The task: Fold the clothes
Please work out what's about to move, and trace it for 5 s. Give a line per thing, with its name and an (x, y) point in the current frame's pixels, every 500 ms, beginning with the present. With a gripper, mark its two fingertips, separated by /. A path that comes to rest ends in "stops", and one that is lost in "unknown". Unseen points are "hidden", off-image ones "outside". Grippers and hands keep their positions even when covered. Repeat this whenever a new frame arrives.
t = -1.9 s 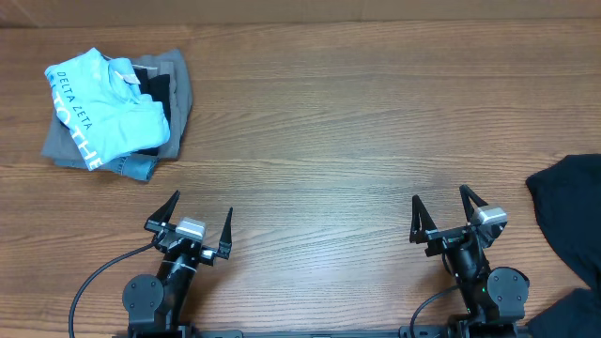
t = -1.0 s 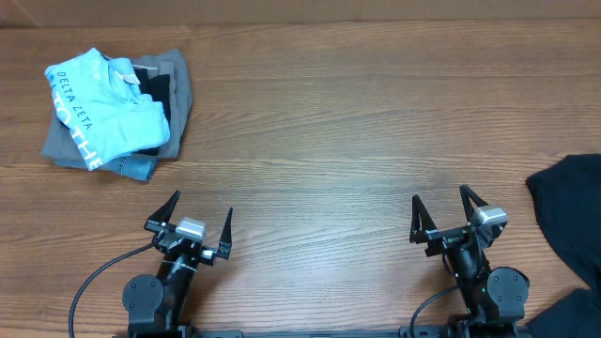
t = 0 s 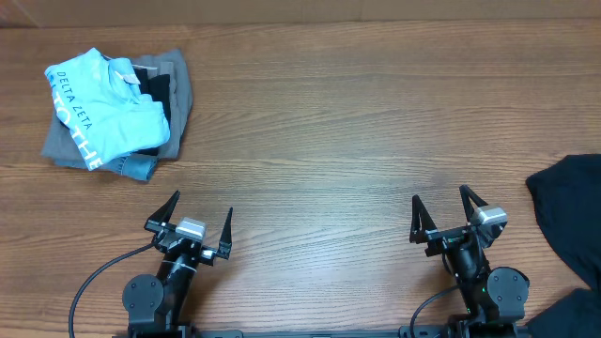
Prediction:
robot's left gripper: (180, 193)/(229, 207) (180, 193)/(229, 207) (180, 193)/(229, 207) (180, 193)/(229, 207) (180, 193)/(229, 207) (180, 193)/(229, 207) (180, 193)/(229, 207) (181, 193)/(230, 208) (188, 193)/(236, 210) (159, 159)/(214, 167) (177, 144)/(224, 145)
robot's right gripper: (415, 198)/(461, 188) (415, 198)/(461, 188) (415, 198)/(461, 188) (415, 198)/(461, 188) (415, 198)/(461, 188) (415, 198)/(461, 188) (415, 198)/(461, 188) (415, 198)/(461, 188) (407, 204)/(445, 189) (413, 180)/(453, 184) (463, 139)/(500, 169)

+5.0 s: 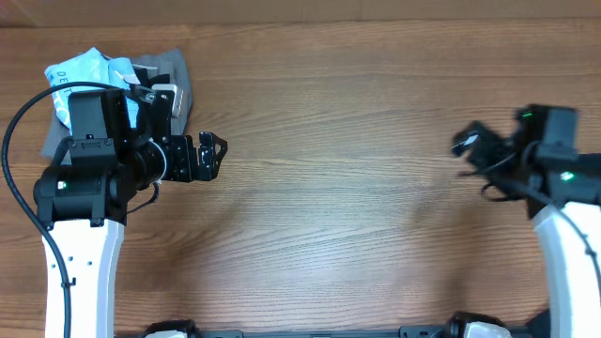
black t-shirt: (577, 235) (577, 235) (558, 208) (471, 186) (448, 184) (416, 179) (377, 173) (338, 167) (355, 158) (368, 150) (363, 150)
robot's left gripper: (177, 144)/(224, 145) (178, 143)/(225, 144) (178, 141)/(225, 143) (178, 136)/(224, 141) (301, 130)/(310, 135) (329, 140)/(333, 143) (300, 142)/(300, 143) (215, 143)/(215, 143) (222, 107)/(228, 107) (233, 121)/(251, 125) (255, 162)/(255, 162)
robot's right gripper: (463, 139)/(500, 169) (540, 173)/(556, 210) (504, 172)/(504, 172) (312, 163)/(329, 166) (432, 121)/(454, 136) (437, 150)/(464, 166) (444, 159)/(474, 176) (464, 182)/(466, 184) (484, 169)/(484, 169) (520, 112)/(523, 117) (520, 89)/(527, 99)

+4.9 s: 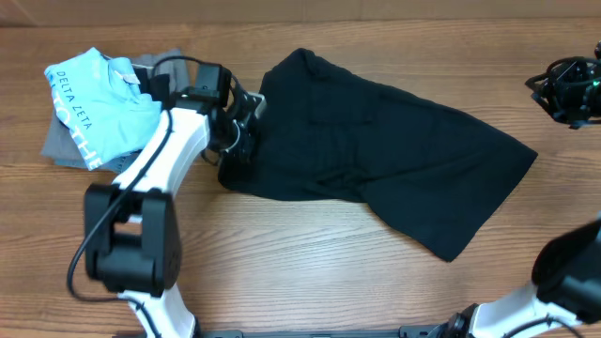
black t-shirt: (368, 150) (341, 149) (325, 148) (326, 148) (327, 148) (334, 145) (338, 137) (327, 136) (341, 142) (355, 149) (356, 144)
robot's left gripper: (252, 150)/(256, 151) (218, 148)/(218, 148) (204, 148)/(204, 148) (205, 148)/(205, 148) (207, 148)/(207, 148) (209, 148)/(209, 148) (218, 149)/(220, 149) (220, 140)/(224, 140) (253, 120)/(261, 122) (265, 99)/(279, 105) (290, 106)/(290, 106)
robot's right gripper: (526, 85)/(531, 96) (475, 134)/(492, 150) (456, 180)/(470, 198) (475, 170)/(488, 189) (478, 166)/(480, 169) (503, 139)/(503, 139) (566, 95)/(578, 111) (483, 151)/(501, 174) (438, 198)/(439, 198) (496, 209)/(513, 220) (454, 182)/(477, 198)

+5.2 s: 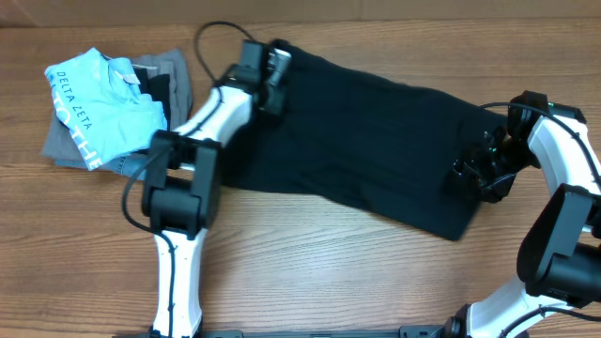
black t-shirt: (353, 139) (316, 122) (316, 119) (316, 114) (318, 114) (318, 114) (319, 114) (319, 114) (320, 114) (330, 119) (346, 127)
robot's left gripper: (268, 92)/(268, 92) (234, 76)/(238, 76) (231, 82)/(233, 83) (255, 110)/(255, 110) (273, 121)/(273, 121) (262, 148)/(263, 148) (261, 145)/(261, 145) (260, 145)/(261, 146) (260, 145)/(261, 146) (260, 145)/(261, 146) (263, 154)/(264, 155)
robot's right gripper: (445, 179)/(467, 196) (416, 191)/(435, 205) (436, 171)/(436, 171) (445, 143)/(445, 143) (421, 104)/(421, 106) (451, 126)/(471, 149) (429, 146)/(440, 157) (428, 143)/(431, 147) (422, 141)/(427, 146) (456, 191)/(456, 191) (480, 216)/(480, 216)

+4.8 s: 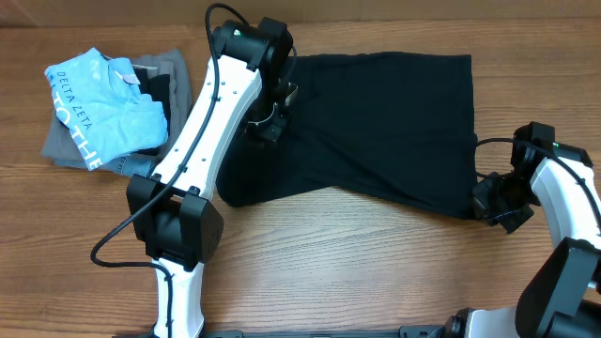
black t-shirt: (346, 127) (346, 127) (346, 127) (341, 133) (337, 139) (332, 146) (330, 150) stops
robot's left gripper: (260, 145)/(263, 146) (228, 175)/(241, 178) (236, 211)/(247, 210) (215, 186)/(239, 186) (225, 204)/(242, 203) (191, 226)/(191, 226) (181, 233)/(200, 228) (200, 188)/(222, 186) (198, 162)/(222, 163) (222, 170)/(228, 170) (217, 158)/(217, 158)
robot's right gripper: (478, 219)/(478, 219) (477, 212)/(477, 212) (474, 209)/(474, 209) (474, 208)/(475, 208) (474, 207)/(474, 208) (476, 212)/(476, 212) (471, 210)/(490, 227) (458, 189)/(474, 205) (456, 188)/(473, 204) stops

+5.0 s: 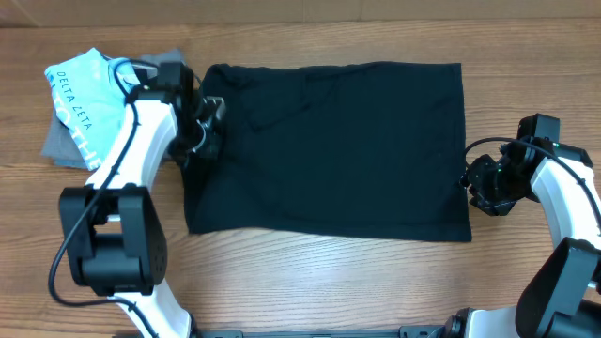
black t-shirt: (330, 151) (329, 147) (329, 147) (329, 145) (330, 140) (331, 136) (332, 131) (332, 131) (331, 131) (346, 137) (359, 143)
robot's left gripper: (217, 158)/(217, 158) (206, 144)/(206, 144) (206, 145)/(206, 145) (206, 145)/(206, 145) (199, 126)/(199, 126) (195, 117)/(195, 117) (199, 107)/(199, 107) (194, 105)/(215, 109) (184, 127)/(215, 131) (205, 129)/(237, 132) (209, 126)/(239, 130)
robot's right gripper: (455, 185)/(471, 201) (469, 203)/(485, 222) (452, 214)/(460, 225) (459, 227)/(462, 231) (463, 218)/(463, 218) (470, 175)/(470, 175) (477, 151)/(477, 151) (466, 136)/(484, 152) (455, 169)/(475, 194) (457, 191)/(460, 194) (488, 209)/(488, 210)

